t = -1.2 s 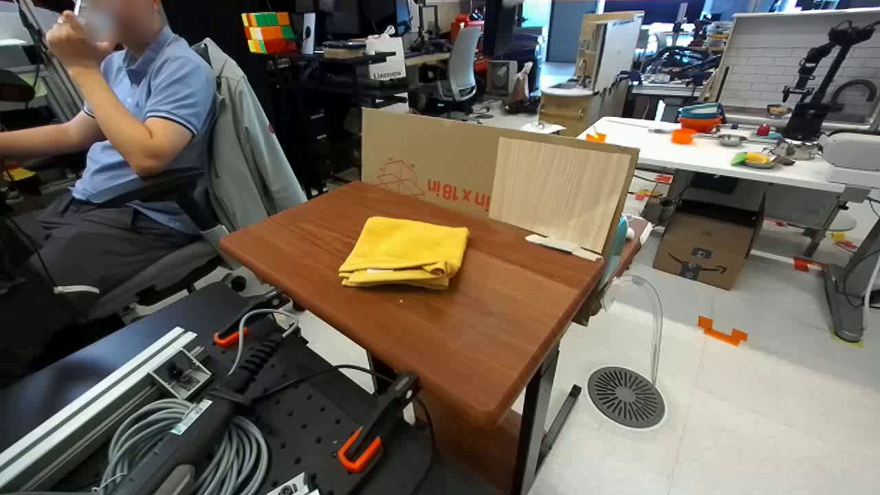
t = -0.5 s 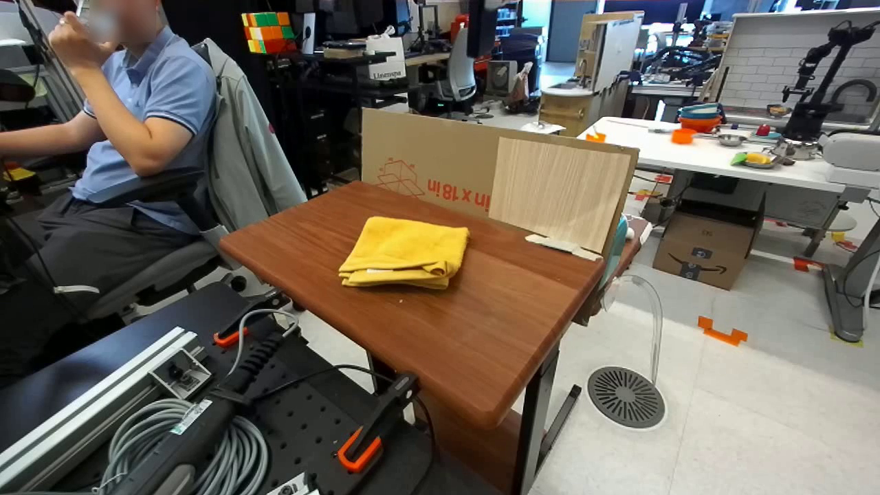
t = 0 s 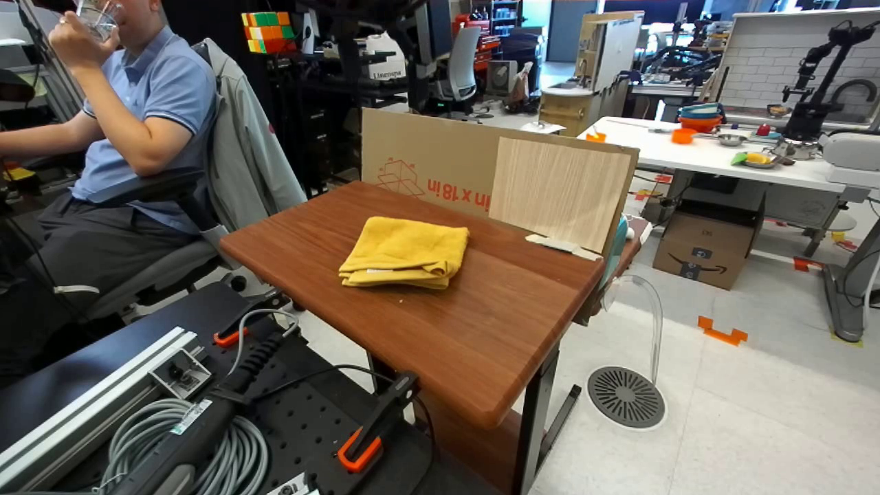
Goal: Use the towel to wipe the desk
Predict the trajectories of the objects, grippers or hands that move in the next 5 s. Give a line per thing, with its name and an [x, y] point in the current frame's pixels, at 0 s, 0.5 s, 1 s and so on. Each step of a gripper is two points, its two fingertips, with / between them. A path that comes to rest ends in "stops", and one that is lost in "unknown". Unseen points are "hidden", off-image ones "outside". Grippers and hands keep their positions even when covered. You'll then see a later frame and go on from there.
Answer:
yellow folded towel: [406, 253] [406, 253] [406, 253] [406, 253] [406, 253] [404, 254] [399, 241] [403, 242] [411, 250] [425, 264] [440, 271]
gripper: [420, 96]/[358, 77] [416, 156]/[370, 141] [425, 199]/[384, 190] [421, 206]/[380, 194] [404, 238]/[368, 220] [399, 259]/[372, 240] [387, 237]/[363, 220] [383, 224]/[361, 208] [411, 237]/[391, 215] [404, 273]/[390, 249] [436, 280]/[428, 250]

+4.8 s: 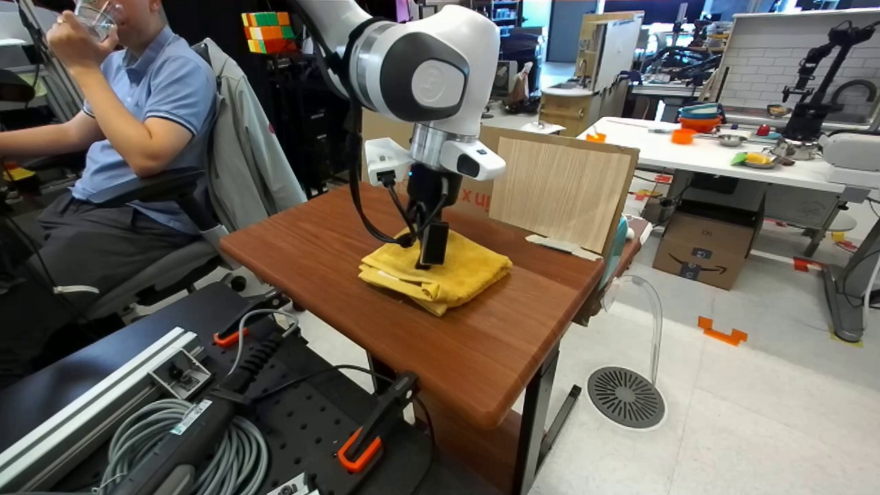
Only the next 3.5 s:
yellow folded towel: [435, 269] [449, 272] [463, 275] [414, 245] [375, 223] [357, 216] stops
gripper: [418, 277]/[408, 249] [458, 287]/[451, 255] [450, 281]/[443, 250] [403, 253]/[391, 228] [365, 222]/[348, 206] [331, 212]/[311, 200] stops

